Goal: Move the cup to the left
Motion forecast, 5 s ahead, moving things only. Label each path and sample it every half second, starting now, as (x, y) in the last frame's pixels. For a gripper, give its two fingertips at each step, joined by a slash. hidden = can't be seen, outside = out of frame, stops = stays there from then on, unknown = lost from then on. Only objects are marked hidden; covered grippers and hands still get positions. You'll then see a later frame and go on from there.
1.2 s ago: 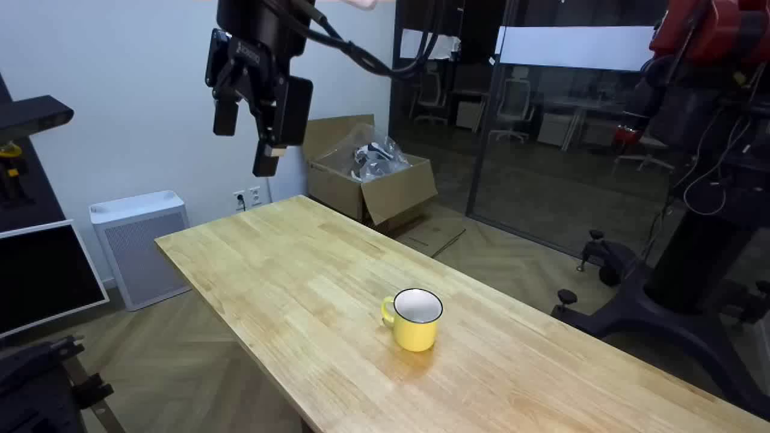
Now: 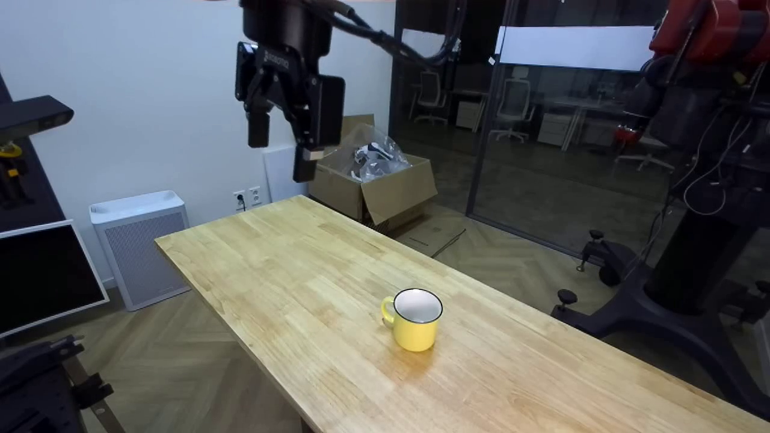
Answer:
black two-finger gripper: (257, 146)/(303, 180) (361, 185)/(421, 208) (384, 223)/(437, 256) (393, 258)/(444, 289) (380, 267)/(436, 295) (363, 282)/(427, 306) (376, 293)/(443, 311) (401, 292)/(461, 301) (416, 296)/(472, 300) (421, 306)/(476, 308) (426, 313)/(480, 314)

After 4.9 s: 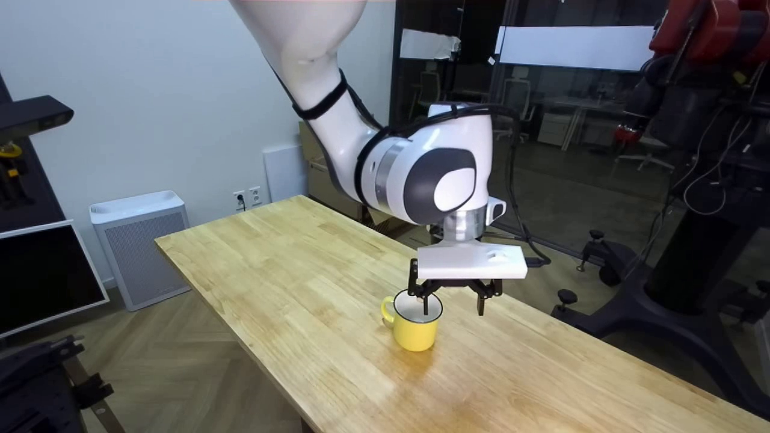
yellow mug: (414, 320) (414, 320) (414, 320) (414, 320) (410, 320) (403, 318) (399, 313) (396, 308) (393, 303) stops
black two-finger gripper: (426, 314)/(480, 315) (428, 307)/(478, 307) (420, 307)/(469, 308) (424, 315)/(454, 317) (428, 317)/(441, 319) (426, 309)/(431, 310) (421, 301)/(426, 304) (416, 296)/(422, 299) (409, 291)/(419, 294) (398, 285)/(416, 288) (390, 280)/(414, 284)

